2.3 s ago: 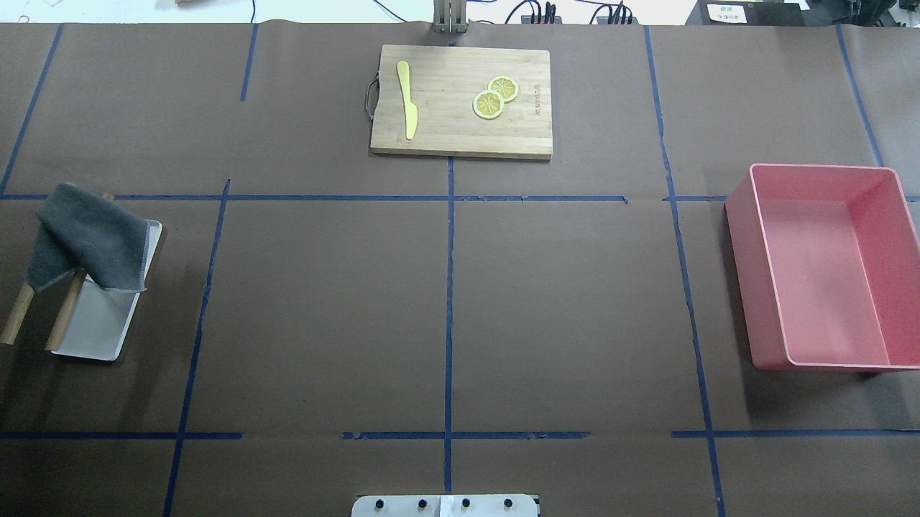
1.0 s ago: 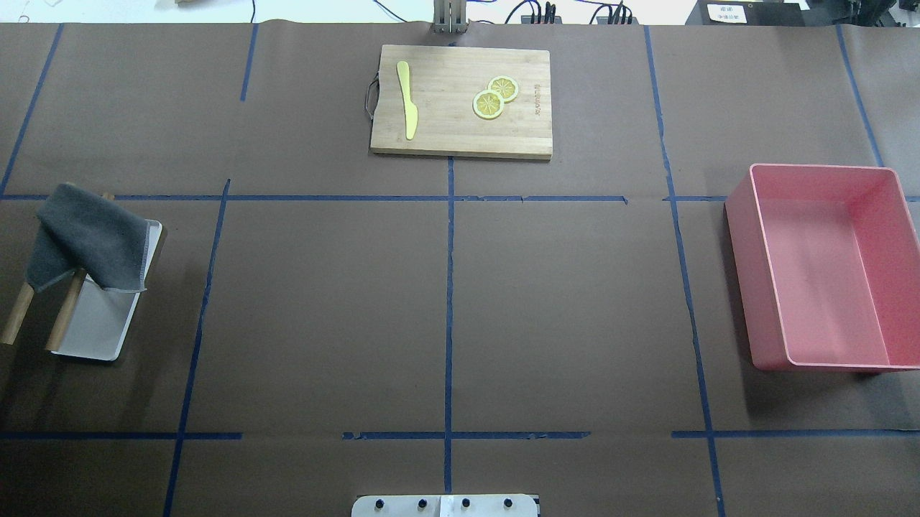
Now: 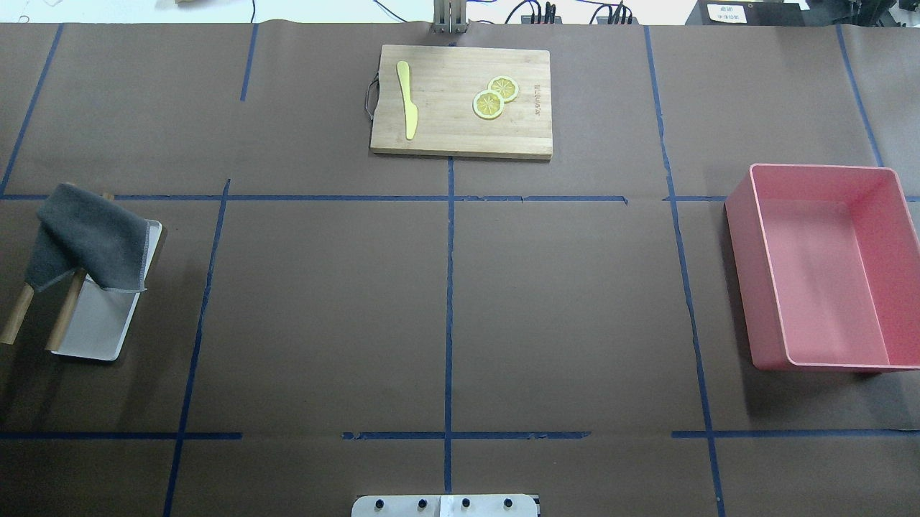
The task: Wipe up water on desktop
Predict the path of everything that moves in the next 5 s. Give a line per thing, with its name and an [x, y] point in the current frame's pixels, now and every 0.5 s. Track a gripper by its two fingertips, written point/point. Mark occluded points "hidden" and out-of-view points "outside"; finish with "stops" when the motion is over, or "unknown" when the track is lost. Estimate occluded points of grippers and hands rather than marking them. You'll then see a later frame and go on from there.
grey and pink cloth: [89, 238] [89, 238] [89, 238] [89, 238] [89, 238] [86, 236] [80, 223] [130, 196] [238, 181] [323, 203] [362, 224]
robot's left gripper: outside outside/[44, 213] [18, 213]/[74, 218] [30, 215]/[79, 218] [53, 218]/[66, 219] [57, 217]/[61, 217] [47, 197]/[51, 196] [92, 161]/[96, 159] [219, 158]/[222, 154] [296, 183]/[299, 178] [330, 203]/[332, 198]
robot's right gripper: outside outside outside outside outside outside outside outside [910, 218]/outside [807, 192]/[829, 143] [669, 178]/[693, 129]

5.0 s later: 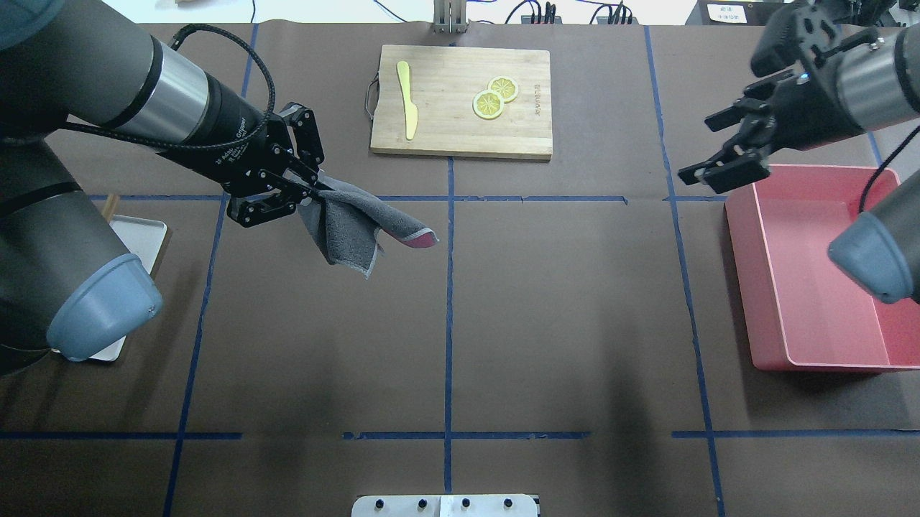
grey and pink cloth: [361, 224] [376, 228] [385, 221] [399, 219] [406, 228] [412, 238] [414, 244] [444, 252] [483, 249] [520, 238] [556, 233]
robot's left gripper: [328, 202]/[331, 197] [346, 207]/[348, 202] [356, 197]/[359, 193] [369, 196]/[371, 191] [385, 215]/[387, 210] [389, 221]/[392, 217] [389, 223]/[393, 216] [353, 242]/[395, 187] [278, 234]/[333, 190] [147, 227]/[209, 225] outside
robot's right gripper: [680, 177]/[704, 128] [504, 226]/[537, 174] [439, 264]/[475, 209] [431, 273]/[467, 217] [431, 273]/[467, 218] [434, 273]/[458, 234] [446, 259]/[446, 258] [466, 251]/[466, 250] [517, 229]/[518, 229] [551, 228]/[552, 228] [587, 231]/[588, 231]

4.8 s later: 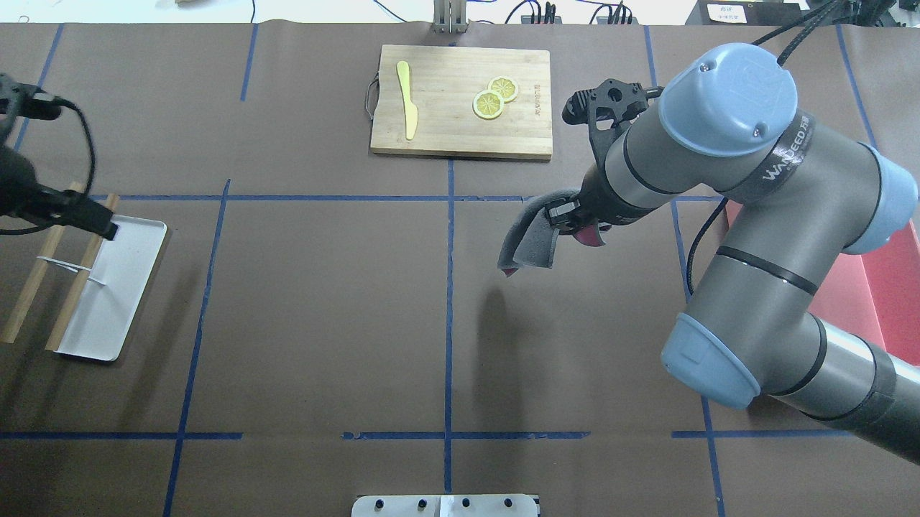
grey and pink cloth: [545, 231] [578, 236] [572, 251] [561, 268] [547, 284] [465, 290] [434, 288] [498, 282] [608, 311] [550, 298] [529, 282]
robot's left gripper: [13, 221]/[75, 236] outside outside outside outside outside outside outside outside outside outside
robot's right gripper: [576, 228]/[577, 228] [604, 238]/[605, 238] [611, 244]/[612, 244] [624, 267]/[625, 267] [549, 291]/[550, 291] [420, 299]/[421, 299] [436, 310]/[437, 310] [576, 318]/[577, 318] [686, 321]/[687, 321] [565, 303]/[566, 303] [444, 298]/[445, 298]

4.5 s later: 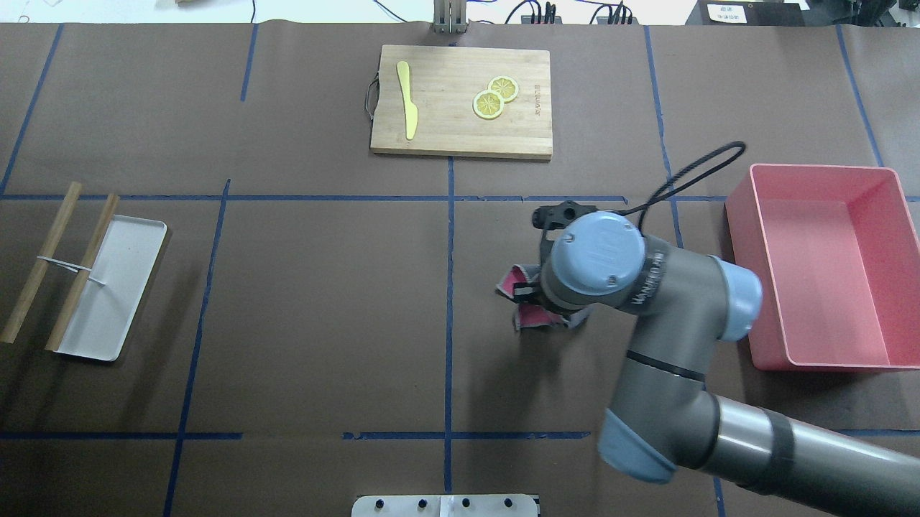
grey and pink cloth: [545, 297] [528, 280] [511, 264] [555, 235] [676, 192] [790, 202] [868, 223] [873, 229] [839, 259] [829, 267] [829, 267]
robot's right gripper: [550, 301]/[551, 302] [438, 298]/[439, 298] [462, 280]/[463, 281] [583, 217]/[584, 217] [749, 172]/[751, 172] [911, 189]/[913, 189] outside outside outside outside outside

